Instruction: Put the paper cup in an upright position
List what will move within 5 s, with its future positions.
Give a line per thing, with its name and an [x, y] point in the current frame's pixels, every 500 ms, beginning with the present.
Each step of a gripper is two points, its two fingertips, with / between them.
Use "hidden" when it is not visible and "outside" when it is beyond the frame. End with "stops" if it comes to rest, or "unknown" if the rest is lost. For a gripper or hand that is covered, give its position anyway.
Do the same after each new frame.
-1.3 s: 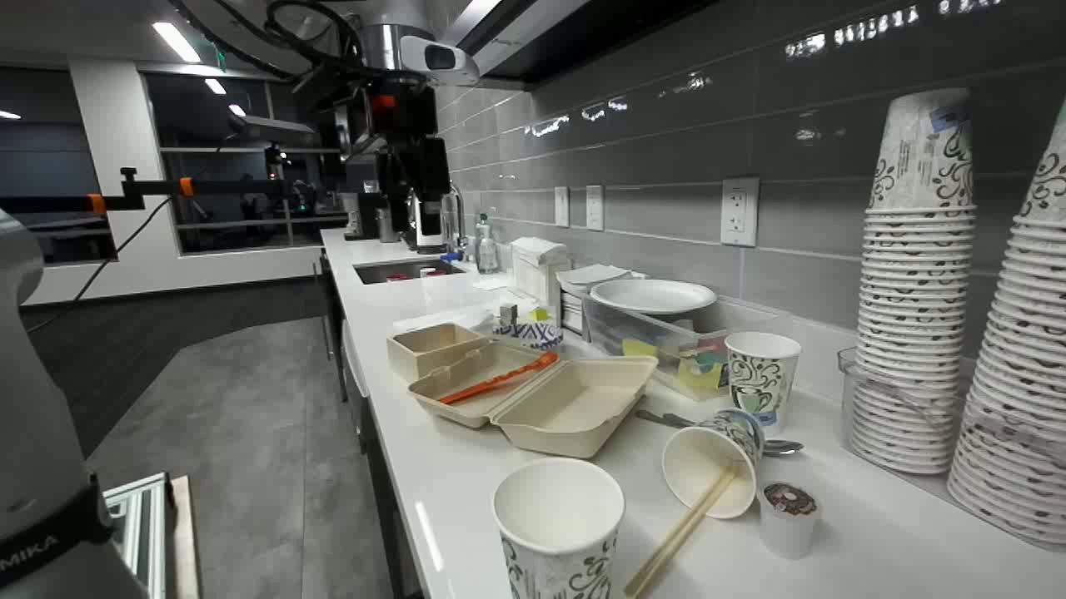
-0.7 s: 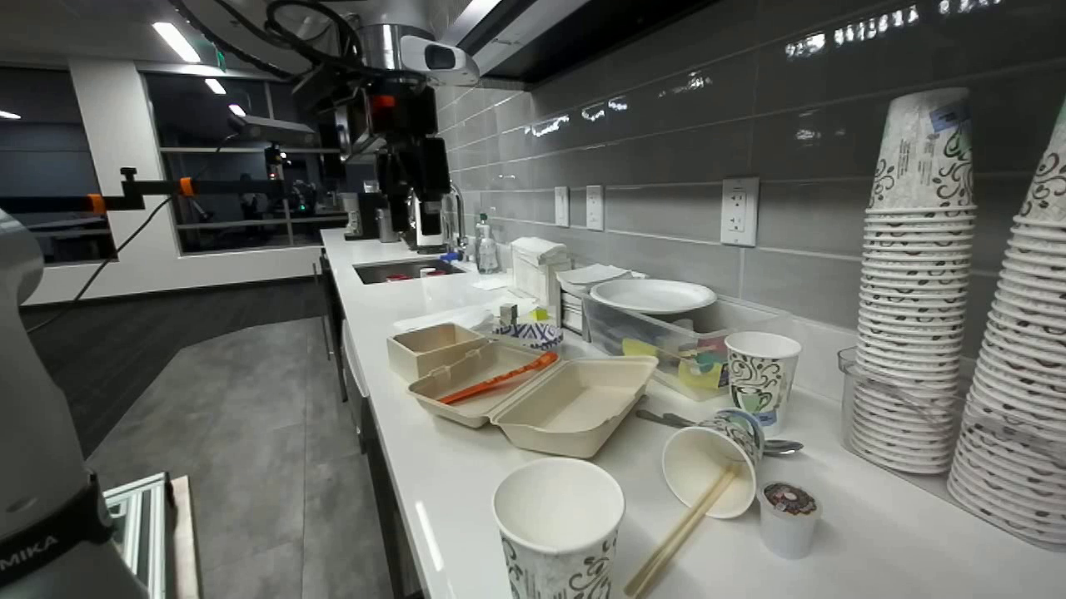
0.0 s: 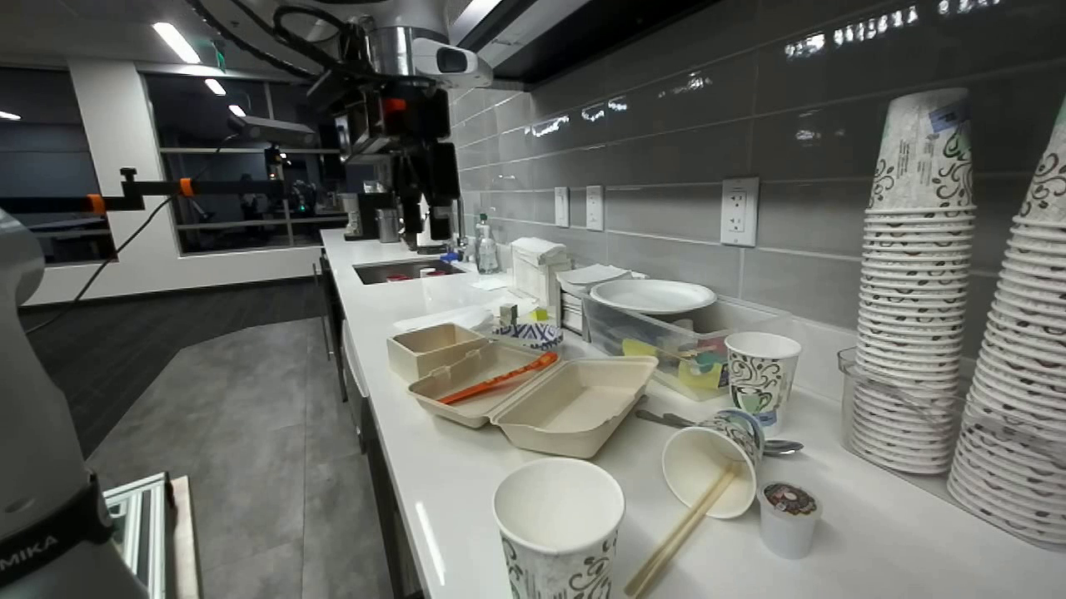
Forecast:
patterned paper cup: [715, 464] [715, 464] [715, 464] [715, 464] [715, 464] [715, 464] [715, 464] [715, 463] [721, 455] [730, 440] [739, 410]
wooden chopstick: [680, 529] [680, 529] [680, 529] [680, 529] [680, 529] [680, 529] [680, 529] [680, 529] [687, 522] [698, 514] [702, 516]
wooden chopstick: [685, 534] [685, 534] [685, 534] [685, 534] [685, 534] [685, 534] [685, 534] [685, 534] [692, 527] [704, 519] [708, 518]
gripper: [443, 240]/[416, 235] [534, 294]/[513, 275] [598, 350]/[593, 321] [624, 376]/[630, 342] [626, 376]/[635, 341] [660, 414]/[683, 363] [695, 455]/[717, 390] [708, 462]/[725, 401] [720, 452]/[733, 409] [734, 430]/[741, 403] [738, 400]/[740, 394]

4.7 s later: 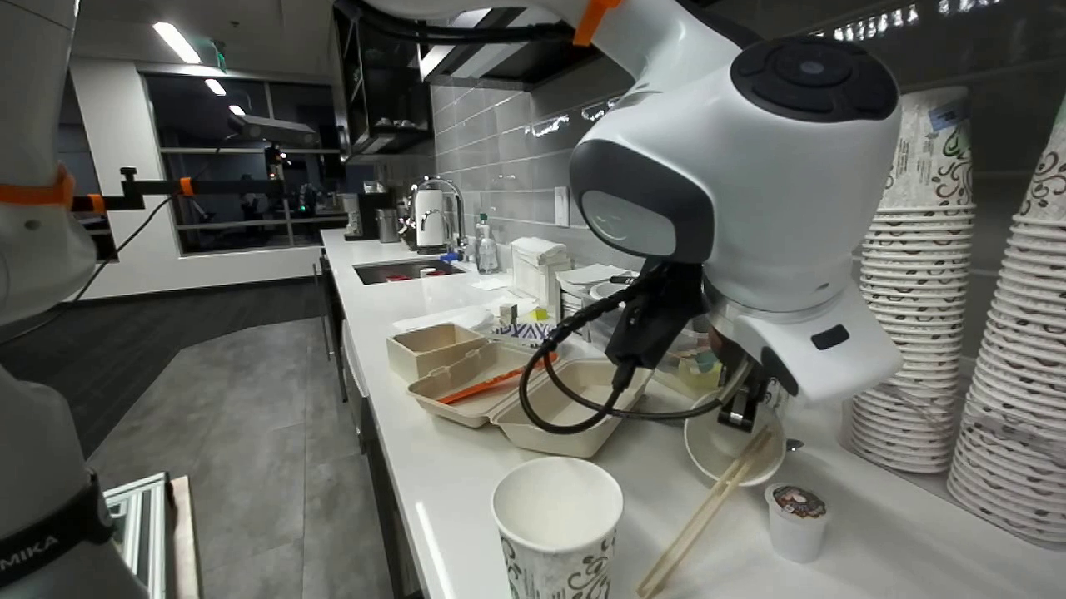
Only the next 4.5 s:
patterned paper cup: [735, 431] [736, 398] [738, 385] [769, 384] [810, 398] [824, 415] [829, 433] [836, 454] stops
wooden chopstick: [703, 511] [688, 526] [665, 543] stops
wooden chopstick: [710, 516] [706, 527] [708, 544] [716, 546] stops
gripper: [737, 414]/[739, 404] [735, 384]/[736, 380] [716, 369]/[715, 365] [749, 360]/[746, 358] [796, 380]/[791, 378] [798, 401]/[793, 400] [801, 412]/[785, 409] [830, 364]/[768, 355] [788, 334]/[740, 304] [795, 256]/[735, 225]

